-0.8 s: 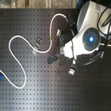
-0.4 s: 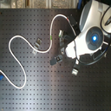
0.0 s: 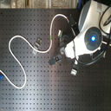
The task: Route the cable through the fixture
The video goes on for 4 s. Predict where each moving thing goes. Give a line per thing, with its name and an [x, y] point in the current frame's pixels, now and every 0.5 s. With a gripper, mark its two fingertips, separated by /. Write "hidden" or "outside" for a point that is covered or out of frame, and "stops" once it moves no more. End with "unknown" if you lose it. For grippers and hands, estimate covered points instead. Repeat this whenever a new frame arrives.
white cable: [44, 48] [45, 48] [45, 49] [46, 49] [47, 50] [47, 50] [47, 50] [46, 49] [46, 49]
robot gripper: [79, 46]/[81, 45] [83, 46]/[85, 44] [85, 46]/[86, 44] [89, 47]/[91, 44] [97, 46]/[99, 44] [101, 48]/[103, 45] [100, 49]/[102, 47] [94, 50]/[97, 48] [92, 49]/[95, 48]

